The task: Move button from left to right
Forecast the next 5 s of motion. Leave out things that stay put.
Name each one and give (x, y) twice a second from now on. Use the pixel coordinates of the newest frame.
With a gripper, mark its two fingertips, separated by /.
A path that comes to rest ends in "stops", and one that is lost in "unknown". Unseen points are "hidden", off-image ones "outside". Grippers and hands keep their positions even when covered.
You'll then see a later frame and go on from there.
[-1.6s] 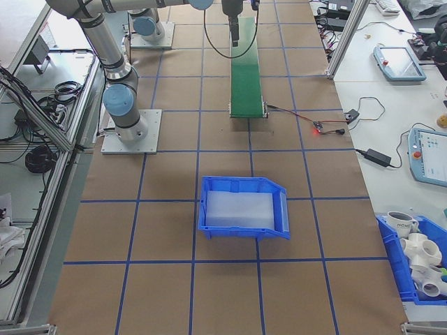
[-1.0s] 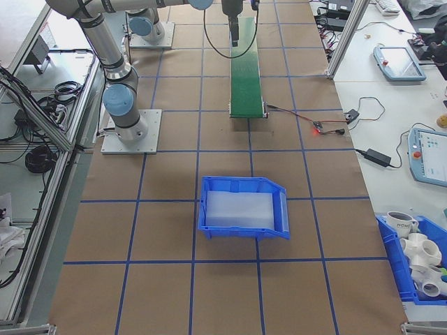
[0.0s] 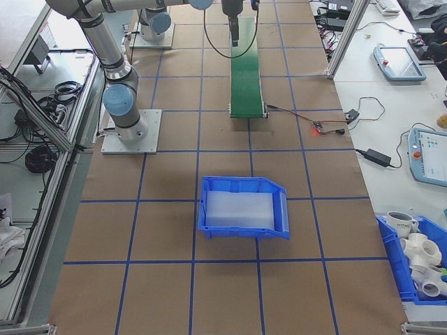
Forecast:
robot gripper: (235, 47)/(234, 40) (235, 47)/(234, 40) (235, 47)/(234, 40) (235, 47)/(234, 40) (235, 47)/(234, 40) (235, 47)/(234, 40) (235, 47)/(234, 40) (235, 47)/(234, 40) (235, 47)/(234, 40) (236, 51)/(235, 43) (238, 55)/(237, 48)

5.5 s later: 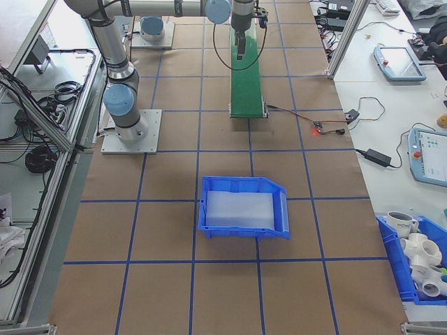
robot gripper: (240, 60)/(239, 52) (240, 64)/(240, 55) (242, 67)/(242, 58) (243, 68)/(243, 59) (245, 68)/(245, 60) (246, 69)/(246, 61) (247, 72)/(247, 63) (247, 75)/(247, 67) (247, 79)/(247, 71) stops

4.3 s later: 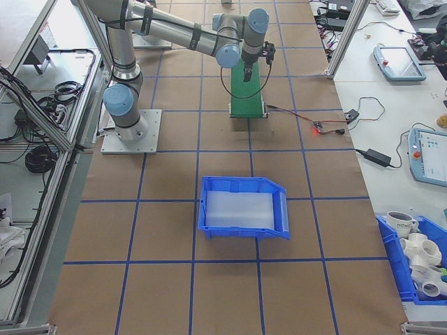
green push button: hidden hidden hidden (247, 79) (249, 87) (251, 101) (247, 152) (244, 187) (243, 199) (243, 206) (243, 206)
robot gripper: (247, 82)/(247, 73) (248, 81)/(247, 74) (249, 81)/(248, 74) (250, 83)/(250, 77) (252, 92)/(252, 86) (254, 105)/(254, 100) (251, 155)/(245, 151) (249, 189)/(239, 186) (250, 201)/(237, 196) (250, 188)/(235, 181) (249, 147)/(233, 135)

